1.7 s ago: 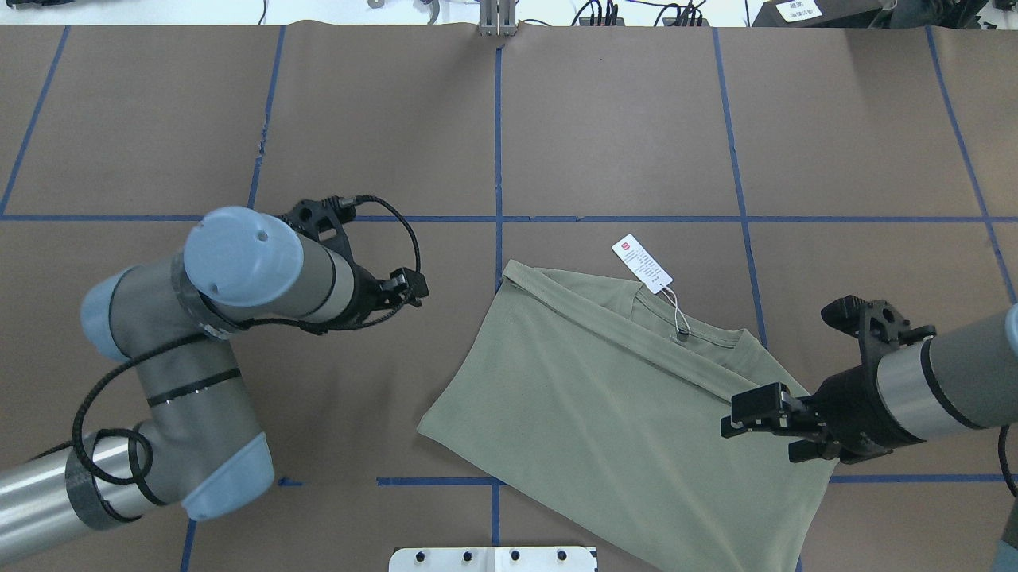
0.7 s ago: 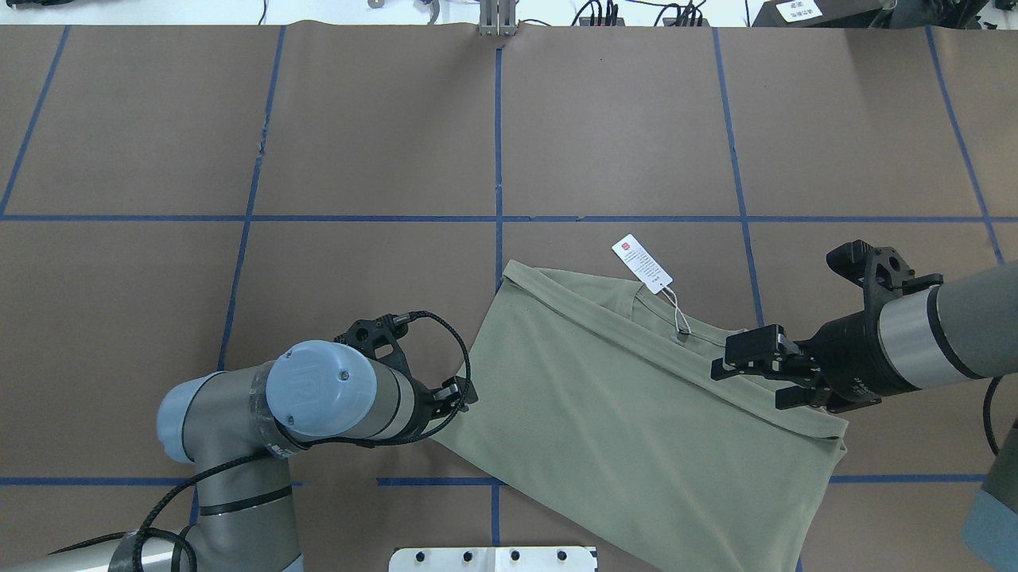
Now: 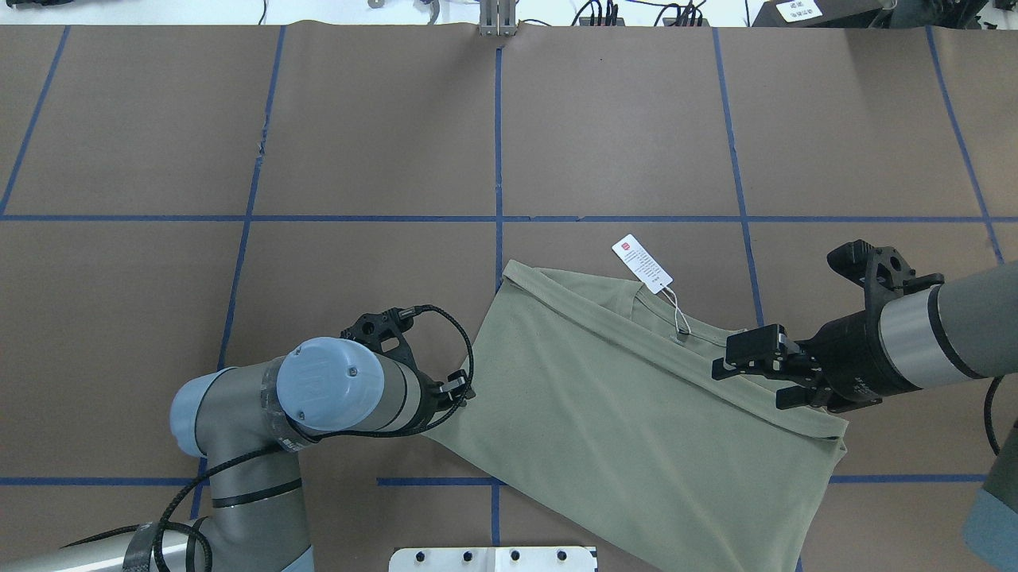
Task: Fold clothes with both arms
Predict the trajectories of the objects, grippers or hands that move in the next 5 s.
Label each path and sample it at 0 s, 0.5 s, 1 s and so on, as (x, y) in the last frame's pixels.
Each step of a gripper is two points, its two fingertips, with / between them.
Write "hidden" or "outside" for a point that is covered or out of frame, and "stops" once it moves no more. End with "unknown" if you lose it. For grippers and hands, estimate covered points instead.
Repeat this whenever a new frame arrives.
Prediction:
olive green shirt with tag: (633, 424) (633, 424) (633, 424) (633, 424) (633, 424) (629, 416) (615, 398) (569, 357) (525, 312) (512, 288) (507, 274)
robot's left gripper: (422, 415)/(462, 398) (412, 411)/(455, 392) (407, 415)/(455, 394) (412, 423)/(458, 404) (431, 421)/(447, 414) (439, 420)/(441, 419) (417, 354)/(419, 353) (391, 255)/(392, 255) (385, 174)/(386, 173) (418, 120)/(420, 120) (439, 101)/(441, 101)

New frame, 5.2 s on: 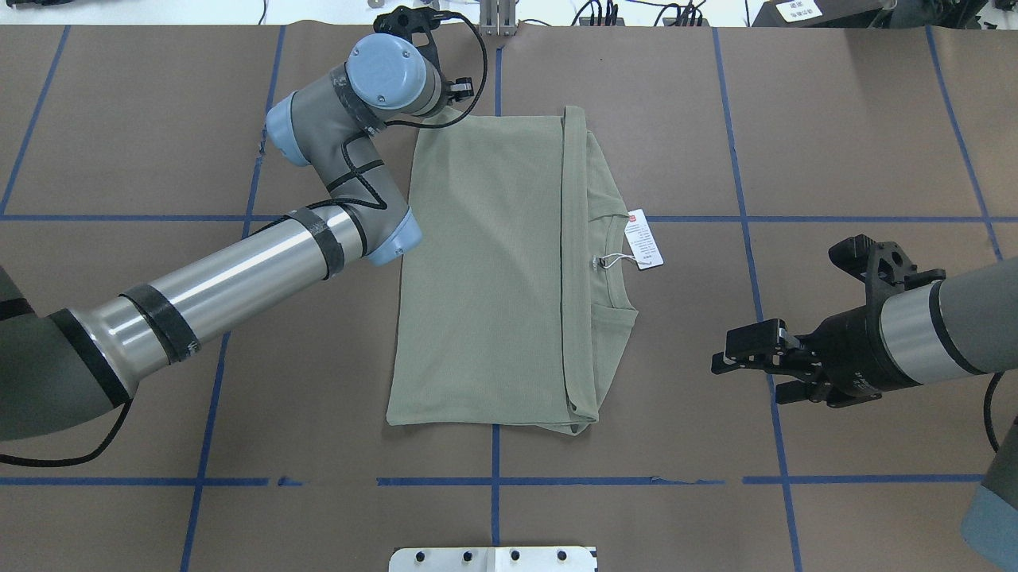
robot's left gripper: (435, 101)/(446, 100) (421, 101)/(468, 95) (382, 124)/(436, 124) (336, 148)/(396, 153) (306, 176)/(369, 183) (309, 184)/(371, 191) (314, 189)/(376, 196) stops
robot's right gripper: (716, 367)/(775, 394) (709, 363)/(767, 387) (674, 360)/(735, 371) (587, 360)/(654, 359) (548, 375)/(609, 360) (548, 401)/(607, 382) (554, 407)/(612, 387) (567, 404)/(625, 385) (586, 401)/(644, 383) (635, 405)/(693, 387) (609, 388)/(668, 369)

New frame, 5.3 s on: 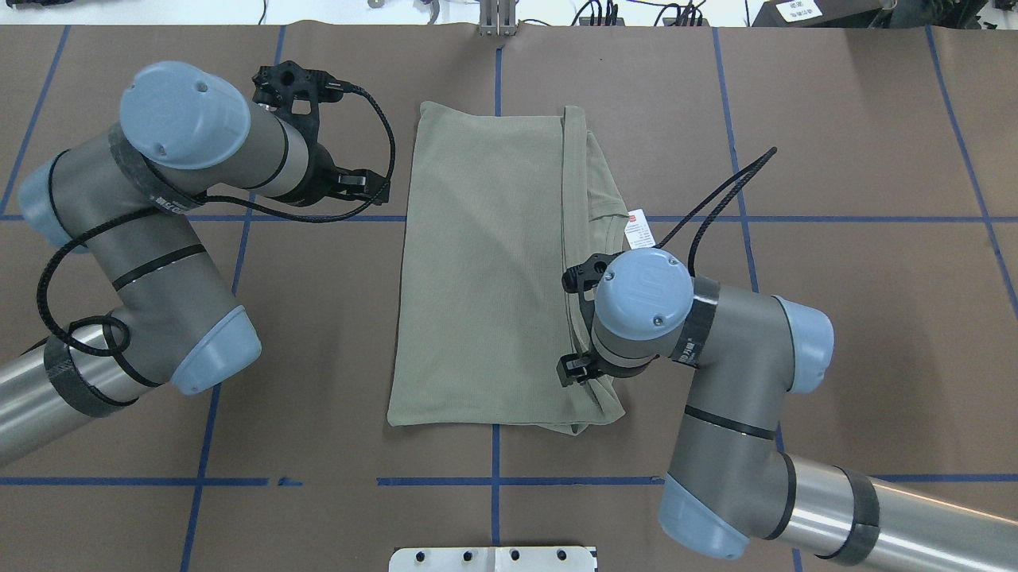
robot's left gripper: (316, 189)/(378, 197) (316, 189)/(378, 196) (317, 190)/(379, 196) (321, 195)/(383, 202) (326, 204)/(388, 211) stops
robot's right gripper: (579, 376)/(637, 357) (576, 371)/(633, 351) (583, 369)/(639, 350) (602, 361)/(659, 343) (614, 361)/(672, 343) (578, 349)/(635, 331) (580, 349)/(635, 331) (586, 349)/(641, 332) (595, 347)/(652, 330) (611, 349)/(667, 332) (630, 342)/(688, 325)

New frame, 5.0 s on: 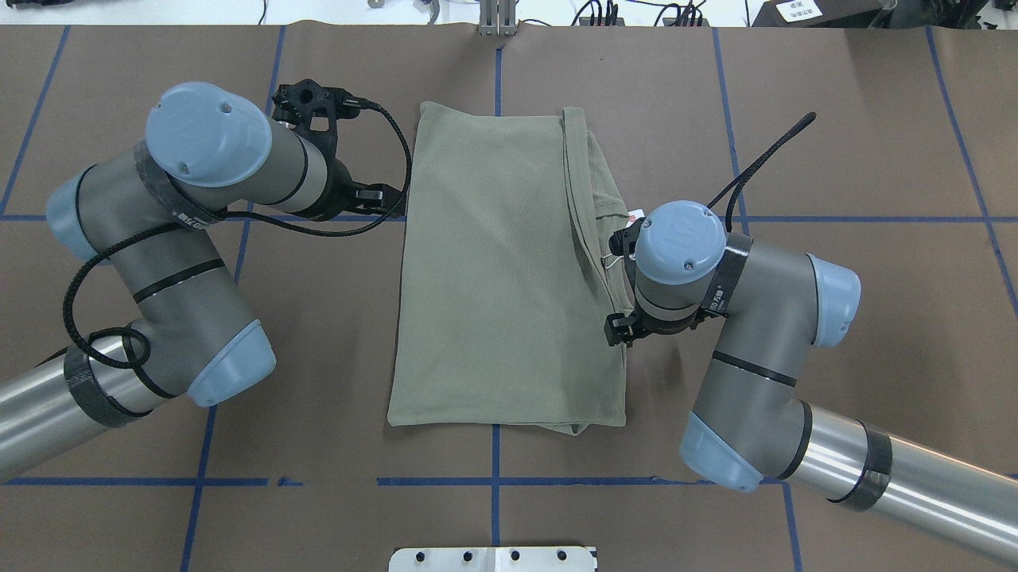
robot's right gripper: (630, 341)/(688, 325) (604, 325)/(662, 307) (583, 293)/(640, 274) (575, 255)/(629, 237) (584, 237)/(636, 219) (614, 225)/(666, 207) (630, 211)/(682, 192) (585, 185)/(637, 167) (571, 175)/(621, 157) (576, 176)/(625, 158) (603, 165)/(651, 146)

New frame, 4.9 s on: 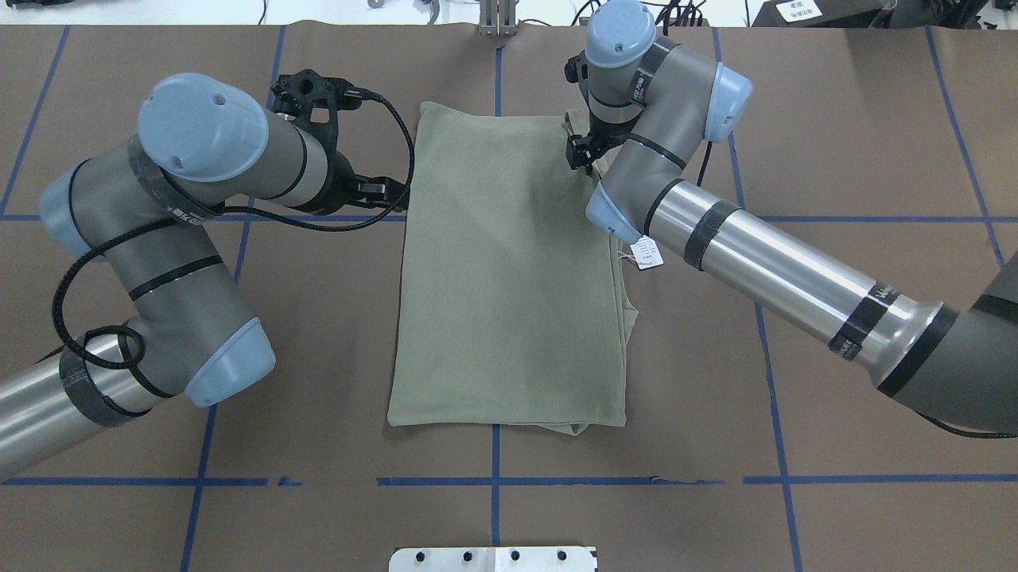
robot's left gripper: (336, 197)/(398, 203) (341, 194)/(403, 201) (339, 210)/(401, 212) (350, 313)/(410, 297) (388, 405)/(444, 380) (384, 417)/(438, 392) (382, 424)/(433, 401) (391, 417)/(422, 403) (398, 410)/(417, 402) (409, 408)/(411, 407) (411, 416)/(413, 415)
robot's right gripper: (592, 169)/(640, 150) (618, 156)/(666, 136) (609, 162)/(662, 143) (622, 229)/(682, 220) (614, 273)/(679, 272) (610, 281)/(675, 280) (609, 283)/(674, 282) (609, 284)/(674, 284) (609, 287)/(673, 286) (603, 299)/(668, 299) (565, 366)/(629, 374)

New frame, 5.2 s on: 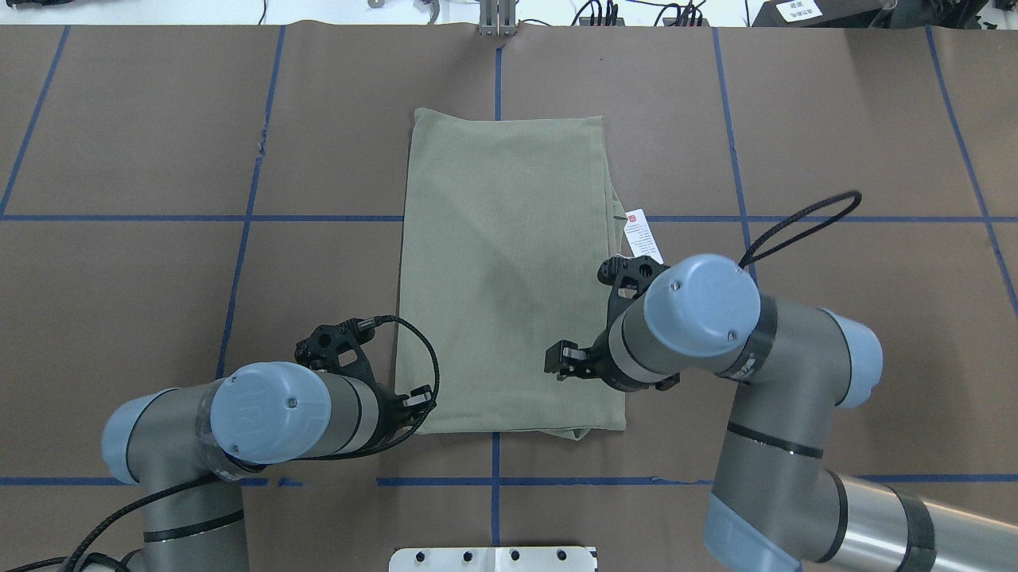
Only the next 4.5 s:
olive green shirt with tag: (509, 280) (509, 280) (509, 280) (509, 280) (509, 280) (509, 280) (509, 280) (504, 318) (500, 358) (497, 353)
robot's left gripper: (411, 417)/(413, 416) (412, 417)/(414, 416) (414, 417)/(417, 416) (415, 417)/(417, 416) (416, 417)/(418, 416) (416, 417)/(419, 416) (417, 417)/(419, 416) (419, 444)/(422, 443) (399, 516)/(402, 515) (394, 471)/(397, 470)
robot's right gripper: (560, 388)/(622, 400) (554, 431)/(615, 448) (561, 430)/(620, 447) (568, 428)/(627, 446) (576, 429)/(613, 441) (577, 424)/(597, 430) (583, 421)/(586, 422) (577, 443)/(580, 444) (604, 494)/(607, 495) (578, 435)/(580, 436)

